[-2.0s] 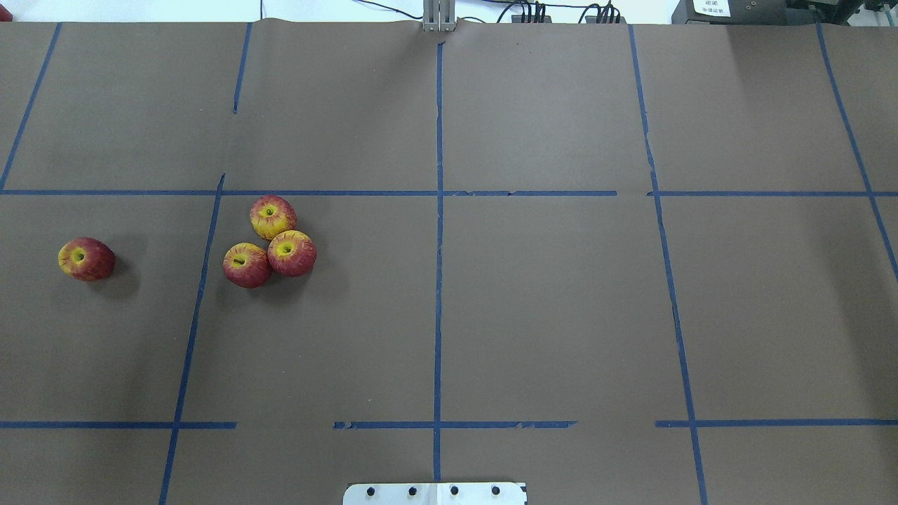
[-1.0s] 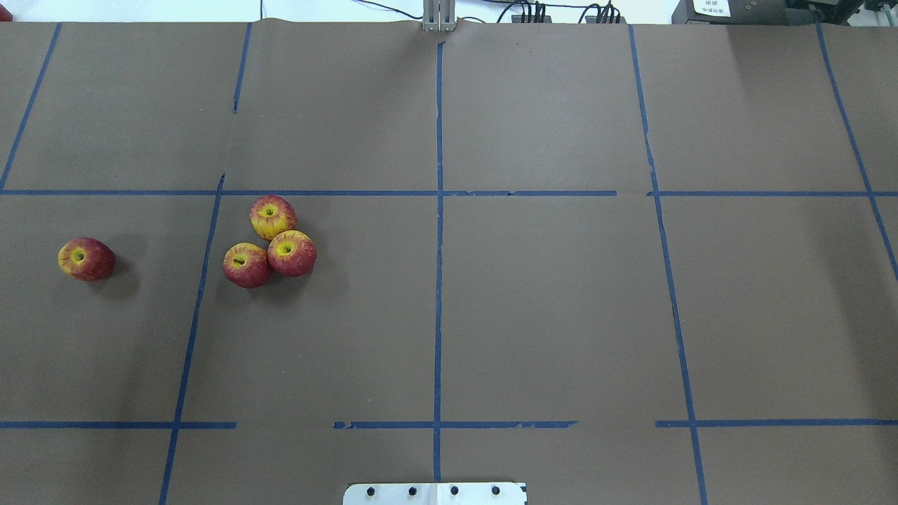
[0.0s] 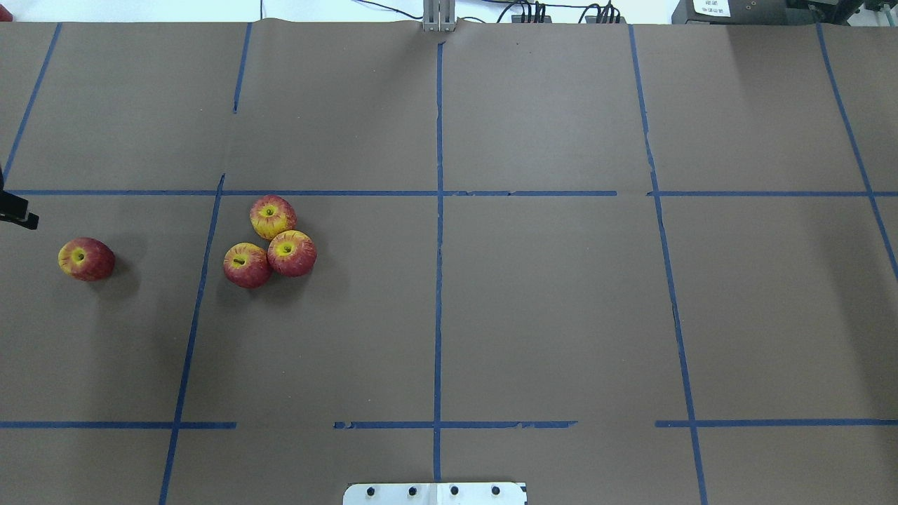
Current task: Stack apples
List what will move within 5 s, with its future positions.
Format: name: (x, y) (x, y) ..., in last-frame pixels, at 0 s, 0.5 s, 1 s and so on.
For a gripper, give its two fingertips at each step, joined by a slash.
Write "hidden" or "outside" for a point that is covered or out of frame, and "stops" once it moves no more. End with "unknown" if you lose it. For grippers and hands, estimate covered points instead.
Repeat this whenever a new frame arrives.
red and yellow apple: (87, 260) (87, 260) (87, 260) (87, 260) (87, 261) (127, 231) (203, 205) (247, 231) (253, 236) stops
robot's left gripper: outside/(28, 224) (35, 247)/(90, 244) (46, 247)/(101, 245) (56, 252)/(111, 250) (65, 258)/(110, 257) (94, 238)/(138, 235) (190, 209)/(233, 199) (231, 234)/(273, 225) (235, 238)/(276, 230) stops

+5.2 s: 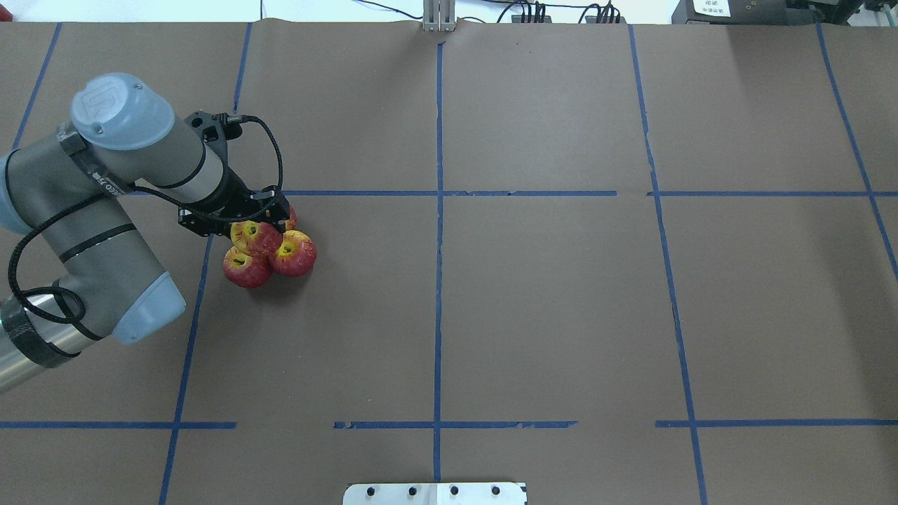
robot's left gripper: (238, 237)/(279, 229) (232, 235)/(284, 226) (205, 202)/(259, 190) (66, 167)/(127, 164) outside outside outside outside outside outside outside

